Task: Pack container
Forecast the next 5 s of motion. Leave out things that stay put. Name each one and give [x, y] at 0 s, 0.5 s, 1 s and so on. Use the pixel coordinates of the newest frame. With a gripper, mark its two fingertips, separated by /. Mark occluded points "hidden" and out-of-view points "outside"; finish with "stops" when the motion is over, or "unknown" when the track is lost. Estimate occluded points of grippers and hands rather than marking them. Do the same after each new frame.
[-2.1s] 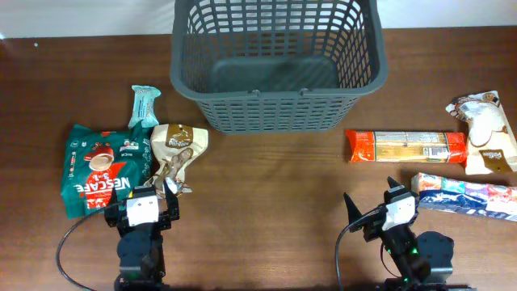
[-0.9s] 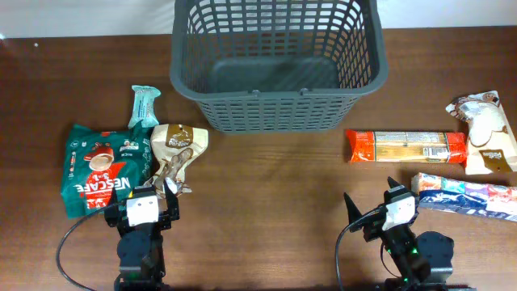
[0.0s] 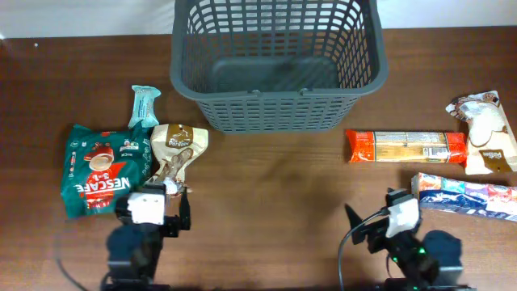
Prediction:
green Nescafe bag: [106, 170] [106, 170] [106, 170] [106, 170] [110, 169] [115, 164] [114, 155] [101, 145] [115, 169] [134, 196] [134, 196]
beige and brown pouch: [175, 159] [175, 159] [175, 159] [175, 159] [176, 159] [178, 159] [180, 159] [180, 159] [198, 163] [216, 167] [216, 167]
small teal packet: [145, 107] [145, 107] [145, 107] [145, 107] [145, 107] [145, 105] [145, 101] [141, 95] stops
robot's left gripper: [138, 184]/[182, 187] [106, 139]/[156, 140] [70, 143]/[119, 133] [37, 177]/[76, 161] [69, 182]/[100, 170] [104, 168]/[104, 168] [87, 145]/[87, 145] [50, 79]/[50, 79] [43, 64]/[45, 63] [71, 120]/[91, 113] [108, 159]/[126, 160]
robot's right gripper: [349, 205]/[388, 190] [396, 163]/[451, 153] [397, 152]/[452, 145] [389, 145]/[440, 141] [380, 148]/[427, 146] [378, 147]/[424, 146] [378, 148]/[424, 146] [378, 149]/[424, 148] stops

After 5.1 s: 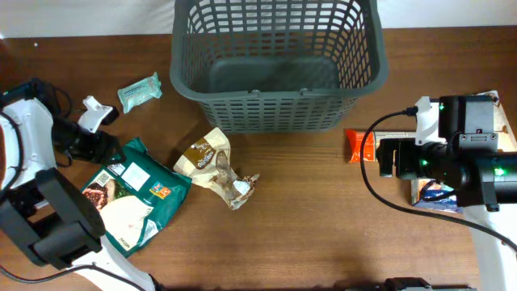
green Nescafe bag: [134, 196] [135, 196] [136, 196] [143, 195] [147, 193] [148, 188] [151, 166] [153, 158] stops
robot's left gripper: [107, 156]/[125, 160] [107, 169]/[126, 176] [118, 169]/[134, 176] [123, 171]/[139, 176] [135, 176]/[142, 177] [138, 172]/[139, 172] [128, 136]/[128, 136] [118, 116]/[122, 115] [114, 115]/[133, 109] [109, 143]/[138, 137] [136, 163]/[150, 161]
robot's right gripper: [378, 153]/[425, 152] [388, 156]/[437, 155] [390, 155]/[440, 154] [390, 155]/[440, 154] [393, 155]/[443, 154] [394, 155]/[443, 154] [394, 155]/[443, 154] [394, 154]/[443, 153] stops

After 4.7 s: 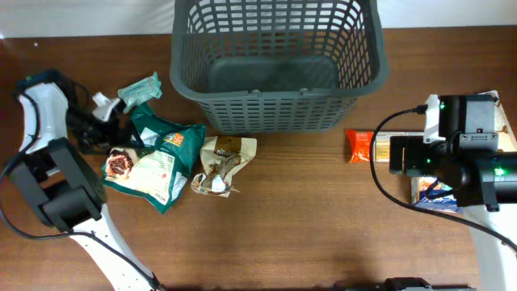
green Nescafe bag: [153, 158] [157, 158] [145, 159] [126, 122] [102, 64] [130, 27] [271, 37] [273, 50] [275, 63] [276, 71] [276, 71]
robot's left gripper: [119, 154]/[146, 149] [146, 159]/[146, 159] [137, 161]/[138, 160] [105, 126]/[107, 126] [76, 60]/[78, 60] outside [256, 15]/[258, 18] [265, 44]/[267, 46] [251, 24]/[276, 54] [144, 19]/[191, 51] [135, 90]/[175, 103]
robot's right gripper: [394, 150]/[444, 150] [394, 150]/[444, 150] [394, 151]/[444, 151] [394, 151]/[444, 151] [394, 151]/[444, 151] [394, 151]/[444, 151] [393, 157]/[443, 156] [393, 165]/[442, 165] [390, 164]/[439, 165] [394, 142]/[446, 141] [390, 141]/[442, 139]

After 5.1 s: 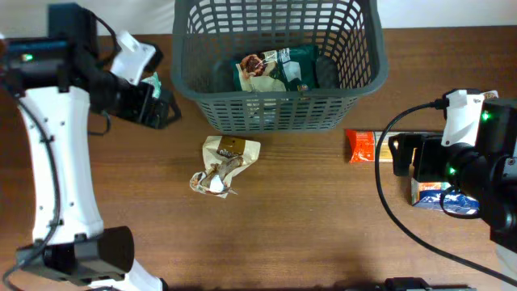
beige and brown pouch: [225, 165] [225, 165] [225, 165] [225, 165] [228, 165] [228, 165] [226, 166] [191, 156] [142, 123] [128, 51] [216, 28]
robot's left gripper: [142, 106]/[180, 116] [149, 147]/[184, 152] [171, 171]/[201, 172] [194, 169]/[224, 174] [199, 184]/[226, 186] [207, 182]/[218, 182] [212, 182]/[212, 182] [179, 177]/[179, 177] [139, 152]/[139, 152] [109, 68]/[109, 68] [210, 48]/[210, 48]

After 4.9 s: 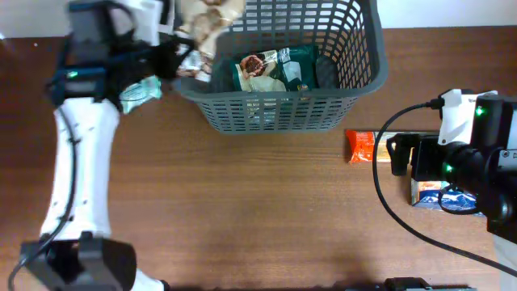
beige and brown pouch: [207, 24] [252, 45] [248, 66] [244, 74] [239, 73] [234, 72] stops
robot's left gripper: [189, 44]/[189, 44] [234, 64]/[234, 64] [239, 63]/[245, 66] [231, 34]/[242, 40] [133, 30]/[165, 36] [112, 77]/[141, 77] [107, 60]/[134, 75] [121, 76]/[142, 94] [134, 93]/[148, 107] [141, 98]/[143, 99] [102, 19]/[105, 19]
robot's right gripper: [388, 143]/[439, 142] [388, 149]/[439, 148] [387, 154]/[438, 153] [387, 159]/[438, 158] [387, 156]/[438, 155] [387, 154]/[438, 154] [387, 158]/[438, 158] [387, 166]/[437, 165] [387, 166]/[437, 166] [386, 166]/[435, 166] [382, 167]/[431, 166]

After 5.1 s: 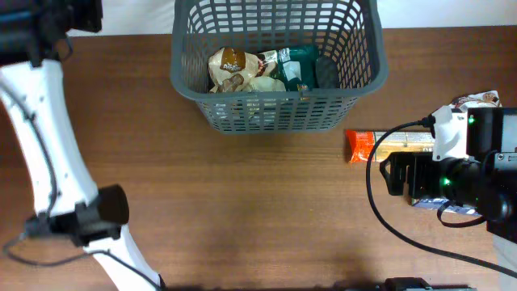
small teal packet: hidden [202, 2] [279, 24] [277, 70] stops
robot's left gripper: outside outside [272, 41]/[274, 42] [261, 46]/[284, 62] [222, 27]/[256, 49] [92, 21]/[148, 35] [41, 46]/[98, 47] stops
robot's right gripper: [382, 166]/[430, 165] [381, 165]/[430, 164] [381, 170]/[430, 169] [379, 171]/[427, 171] [380, 149]/[428, 148] [415, 131]/[464, 153] [410, 125]/[442, 158] [393, 122]/[407, 157] [421, 135]/[432, 171] [417, 137]/[427, 171] [415, 141]/[421, 162]

